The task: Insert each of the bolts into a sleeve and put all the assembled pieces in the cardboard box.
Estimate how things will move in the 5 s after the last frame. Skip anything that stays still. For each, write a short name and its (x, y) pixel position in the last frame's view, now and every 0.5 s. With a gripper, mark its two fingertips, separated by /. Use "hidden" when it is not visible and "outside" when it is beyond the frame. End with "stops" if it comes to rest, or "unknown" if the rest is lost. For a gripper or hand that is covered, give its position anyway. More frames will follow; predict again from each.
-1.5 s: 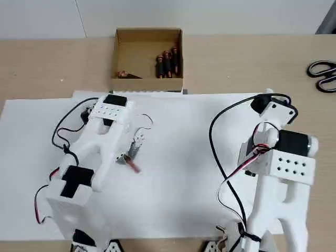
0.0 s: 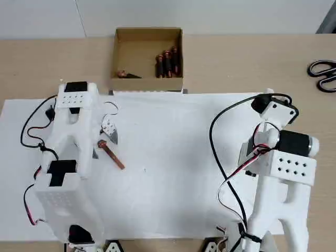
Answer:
copper bolt: (111, 154) (109, 157) (107, 160) (107, 160) (107, 160) (107, 139) (106, 104) (82, 105) (79, 122) (99, 132) (130, 132)
black sleeve: hidden hidden hidden hidden hidden hidden (243, 139) (228, 153) (206, 150) (179, 147) (159, 150)
left gripper: (98, 159)/(117, 144) (98, 159)/(111, 149) (98, 159)/(105, 153) (98, 159)/(104, 154) (98, 159)/(104, 154) (98, 136)/(105, 132) (98, 99)/(105, 95) (71, 96)/(85, 90) (67, 117)/(83, 113) (85, 128)/(101, 123) (115, 129)/(131, 124)
right gripper: (245, 156)/(253, 160) (245, 156)/(253, 160) (245, 156)/(253, 160) (245, 156)/(253, 160) (245, 156)/(253, 160) (242, 151)/(251, 153) (237, 142)/(249, 141) (220, 154)/(235, 151) (199, 152)/(211, 147) (171, 149)/(183, 142) (150, 150)/(162, 141)

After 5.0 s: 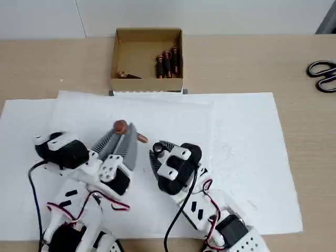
copper bolt: (130, 132) (137, 137) (143, 142) (149, 147) (153, 152) (155, 156) (156, 159) (158, 160) (158, 161) (156, 159) (155, 158)
black sleeve: (159, 150) (159, 152) (158, 153) (158, 155) (157, 156) (157, 158) stops
left gripper: (115, 129)/(131, 124) (122, 131)/(139, 128) (130, 134)/(147, 133) (137, 138)/(153, 138) (143, 145)/(158, 145) (147, 149)/(161, 150) (149, 151)/(162, 152) (149, 149)/(164, 156) (146, 145)/(165, 160) (147, 146)/(163, 156) (148, 148)/(162, 152)
right gripper: (150, 150)/(162, 141) (151, 153)/(161, 143) (151, 155)/(160, 145) (151, 157)/(159, 147) stops

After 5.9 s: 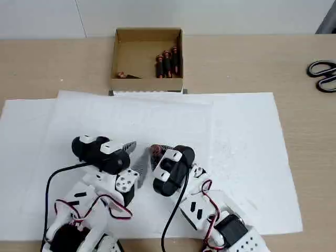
copper bolt: (158, 156) (169, 149) (202, 128) (206, 96) (187, 60) (168, 40) (150, 50) (133, 63) stops
black sleeve: (158, 156) (169, 150) (202, 130) (206, 98) (187, 61) (168, 41) (151, 50) (136, 62) stops
left gripper: (135, 142)/(149, 148) (100, 135)/(107, 133) (83, 139)/(89, 138) (81, 141)/(87, 140) (82, 142)/(87, 142) (83, 144)/(89, 144) (84, 144)/(89, 145) (84, 144)/(89, 145) (84, 144)/(89, 144) (82, 142)/(87, 143) (81, 145)/(86, 146)
right gripper: (151, 155)/(160, 145) (162, 148)/(174, 142) (194, 125)/(209, 122) (198, 92)/(212, 90) (180, 58)/(192, 56) (162, 41)/(174, 38) (153, 42)/(170, 37) (153, 39)/(178, 34) (171, 37)/(192, 35) (211, 38)/(228, 36) (231, 26)/(249, 24)

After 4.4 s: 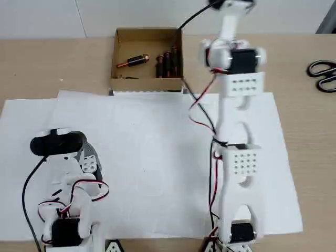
left gripper: (82, 142)/(87, 142) (81, 145)/(86, 146) (82, 146)/(87, 147) (83, 147)/(88, 148) (84, 150)/(89, 150) (85, 153)/(90, 153) (87, 152)/(93, 152) (85, 154)/(90, 154) (82, 157)/(87, 156) (90, 156)/(95, 155) (99, 155)/(104, 154)
right gripper: (206, 43)/(223, 41) (231, 17)/(249, 14) (231, 64)/(246, 61) (230, 111)/(242, 108) (230, 150)/(238, 147) (228, 154)/(235, 151) stops

